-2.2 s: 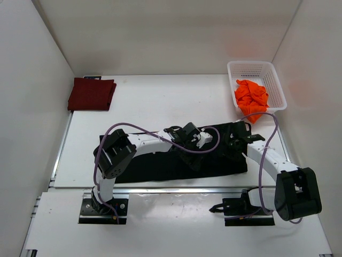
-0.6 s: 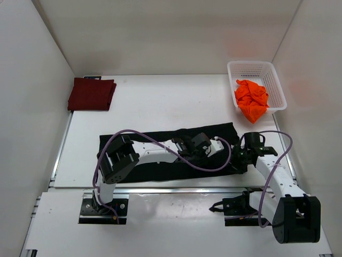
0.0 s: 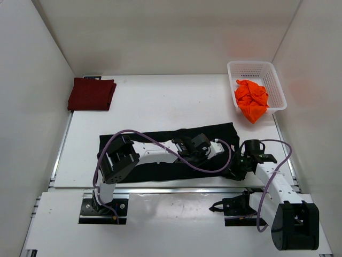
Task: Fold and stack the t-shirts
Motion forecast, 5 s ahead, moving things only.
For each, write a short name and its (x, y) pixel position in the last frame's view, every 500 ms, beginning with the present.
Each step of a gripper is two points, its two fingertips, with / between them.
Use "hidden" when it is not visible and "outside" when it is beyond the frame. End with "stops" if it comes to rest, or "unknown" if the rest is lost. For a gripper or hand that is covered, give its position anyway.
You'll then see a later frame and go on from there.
black t-shirt: (172, 154) (172, 154) (173, 153) (174, 152) (172, 153) (172, 153) (172, 153) (171, 152) (157, 144) (153, 141) (153, 141)
robot's left gripper: (200, 164)/(200, 165) (199, 160)/(199, 160) (199, 153)/(199, 153) (195, 127)/(195, 127) (197, 160)/(197, 160) (196, 165)/(197, 176) (152, 121)/(160, 129) (98, 136)/(108, 143) (84, 142)/(94, 147) (83, 148)/(95, 153) (86, 141)/(98, 145)
robot's right gripper: (223, 173)/(227, 176) (224, 165)/(225, 166) (223, 160)/(224, 160) (219, 114)/(220, 115) (221, 162)/(222, 163) (221, 164)/(224, 167) (229, 140)/(232, 141) (216, 131)/(218, 131) (201, 112)/(203, 112) (198, 79)/(201, 79) (216, 135)/(217, 135)

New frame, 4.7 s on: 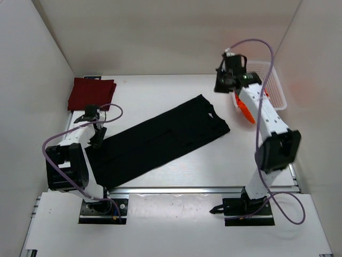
black t-shirt: (153, 141) (153, 141) (150, 134) (148, 129) (148, 129) (148, 129) (148, 129) (148, 129) (148, 129) (152, 132) (163, 138)
robot's left gripper: (81, 143)/(94, 147) (86, 144)/(98, 148) (85, 154)/(96, 161) (83, 153)/(96, 159) (92, 142)/(107, 143) (85, 142)/(102, 139) (86, 143)/(103, 140) (88, 142)/(104, 140) (88, 141)/(104, 139) (88, 137)/(105, 135) (106, 141)/(122, 143)
robot's right gripper: (214, 90)/(215, 90) (214, 134)/(215, 134) (195, 99)/(196, 99) (188, 72)/(195, 71) (165, 167)/(174, 166) (124, 173)/(137, 176) (129, 179)/(141, 181) (127, 178)/(138, 179) (135, 181)/(137, 181) (139, 181)/(141, 182) (177, 191)/(179, 191)

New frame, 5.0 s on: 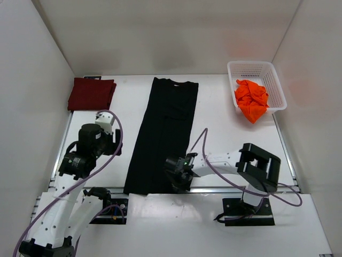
black t-shirt: (163, 139) (163, 139) (163, 139) (163, 139) (163, 137) (163, 133) (162, 127) stops
robot's left gripper: (107, 141)/(122, 143) (119, 139)/(132, 144) (158, 105)/(169, 114) (172, 95)/(181, 102) (175, 94)/(182, 104) (168, 81)/(174, 92) (164, 76)/(174, 85) (119, 94)/(137, 99) (126, 167)/(139, 167) (132, 179)/(142, 177) (139, 178)/(142, 177)
robot's right gripper: (177, 191)/(179, 191) (174, 164)/(183, 168) (208, 133)/(210, 134) (209, 132)/(211, 133) (207, 128)/(209, 129) (215, 112)/(217, 112) (204, 116)/(212, 117) (200, 149)/(219, 142) (194, 171)/(202, 170) (189, 172)/(195, 173) (187, 174)/(193, 176)

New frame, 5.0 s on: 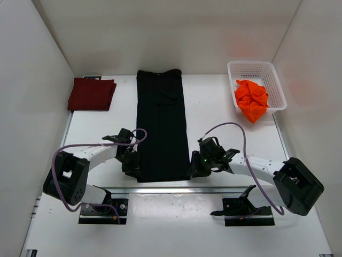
black t-shirt: (162, 127) (162, 125) (160, 108) (160, 104) (160, 103) (160, 103) (160, 103) (162, 108) (164, 117) (165, 127) (166, 137)
robot's left gripper: (139, 178)/(142, 177) (142, 170)/(142, 170) (139, 124)/(139, 124) (139, 107)/(139, 107) (139, 104)/(139, 104) (127, 103)/(140, 101) (128, 133)/(141, 132) (142, 133)/(143, 133) (139, 158)/(140, 158) (130, 155)/(141, 156) (133, 141)/(143, 140)
robot's right gripper: (187, 174)/(193, 176) (187, 171)/(188, 171) (181, 120)/(182, 120) (178, 104)/(179, 104) (177, 98)/(178, 98) (186, 98)/(193, 99) (182, 127)/(189, 129) (182, 132)/(183, 132) (187, 159)/(188, 159) (198, 159)/(205, 159) (188, 132)/(196, 132)

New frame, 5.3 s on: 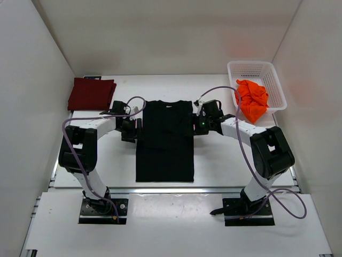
black t-shirt: (166, 142) (166, 142) (167, 140) (167, 139) (167, 139) (167, 139) (167, 139) (167, 139) (167, 139) (167, 129) (167, 119)
robot's left gripper: (136, 141)/(145, 140) (144, 139)/(146, 138) (148, 134)/(149, 134) (145, 130)/(150, 130) (127, 140)/(141, 142) (130, 172)/(142, 171) (138, 171)/(146, 169) (140, 172)/(146, 170) (141, 173)/(146, 171) (145, 165)/(145, 165) (146, 127)/(146, 127)
robot's right gripper: (185, 134)/(193, 134) (185, 136)/(188, 136) (191, 134)/(192, 134) (191, 130)/(196, 131) (191, 150)/(197, 150) (190, 171)/(196, 172) (188, 173)/(194, 175) (187, 174)/(192, 176) (190, 176)/(192, 177) (189, 164)/(190, 165) (188, 120)/(189, 120)

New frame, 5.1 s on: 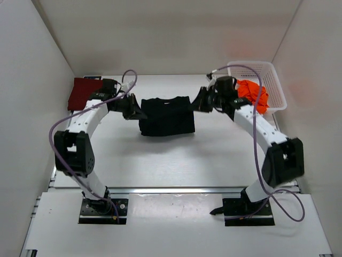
black t-shirt: (167, 116) (168, 110) (168, 108) (167, 108) (166, 108) (166, 108) (166, 108) (164, 107) (164, 107) (162, 108) (162, 110)
robot's left gripper: (147, 118)/(147, 118) (145, 103)/(145, 103) (144, 98)/(151, 91) (136, 84)/(146, 83) (147, 102)/(157, 99) (143, 96)/(152, 92) (150, 95)/(155, 93) (149, 96)/(159, 93) (153, 95)/(162, 96) (150, 116)/(158, 115) (142, 95)/(154, 96)
robot's right gripper: (188, 108)/(189, 109) (184, 86)/(186, 87) (187, 84)/(191, 86) (186, 84)/(187, 84) (179, 97)/(180, 97) (186, 93)/(187, 93) (178, 103)/(179, 103) (188, 130)/(190, 130) (178, 113)/(179, 113) (182, 122)/(183, 122) (185, 112)/(187, 112)

